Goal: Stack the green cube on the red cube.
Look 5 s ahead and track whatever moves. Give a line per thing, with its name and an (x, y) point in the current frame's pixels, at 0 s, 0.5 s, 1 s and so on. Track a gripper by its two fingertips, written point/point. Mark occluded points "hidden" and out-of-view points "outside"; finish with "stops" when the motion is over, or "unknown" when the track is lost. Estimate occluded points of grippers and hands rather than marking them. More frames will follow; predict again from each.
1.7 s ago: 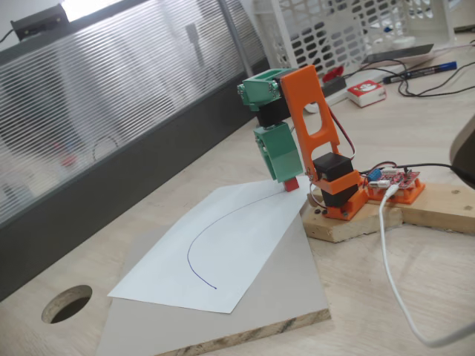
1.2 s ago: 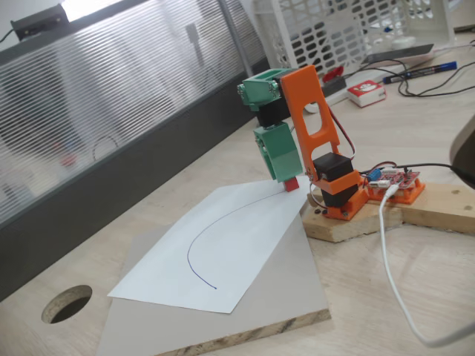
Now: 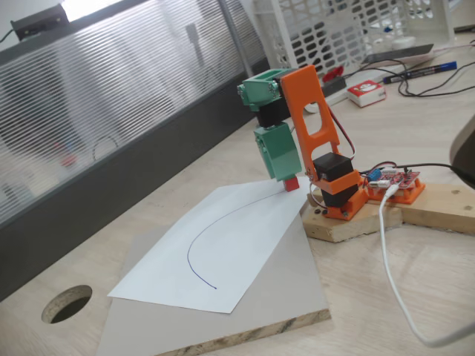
green gripper: (289, 176)/(281, 174) (289, 176)/(281, 174) (286, 166)/(278, 163) (287, 167)/(279, 163) stops

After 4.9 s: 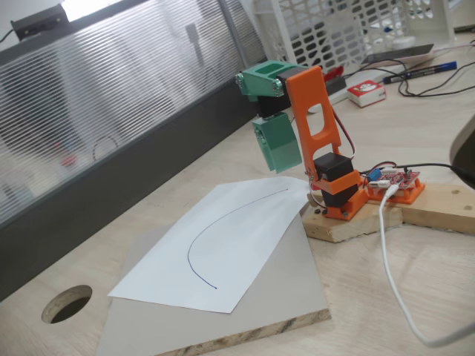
green gripper: (289, 168)/(282, 165) (289, 168)/(282, 165) (289, 168)/(282, 165) (289, 168)/(282, 165) (289, 167)/(283, 165) (281, 166)/(277, 165) (260, 167)/(257, 167) (255, 173)/(252, 173) (275, 186)/(272, 186) (295, 198)/(292, 198) (299, 200)/(296, 200)

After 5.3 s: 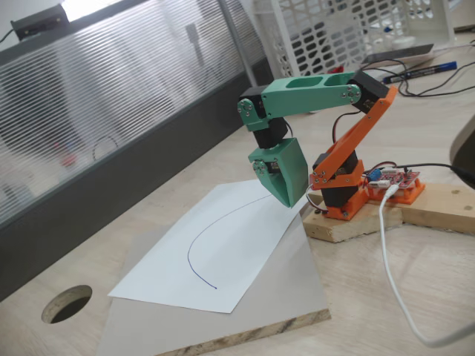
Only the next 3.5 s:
green gripper: (299, 200)/(296, 200) (316, 213)/(313, 214) (316, 213)/(313, 214) (316, 213)/(313, 214) (314, 211)/(311, 212) (302, 202)/(299, 203) (299, 200)/(296, 200) (299, 200)/(296, 200)

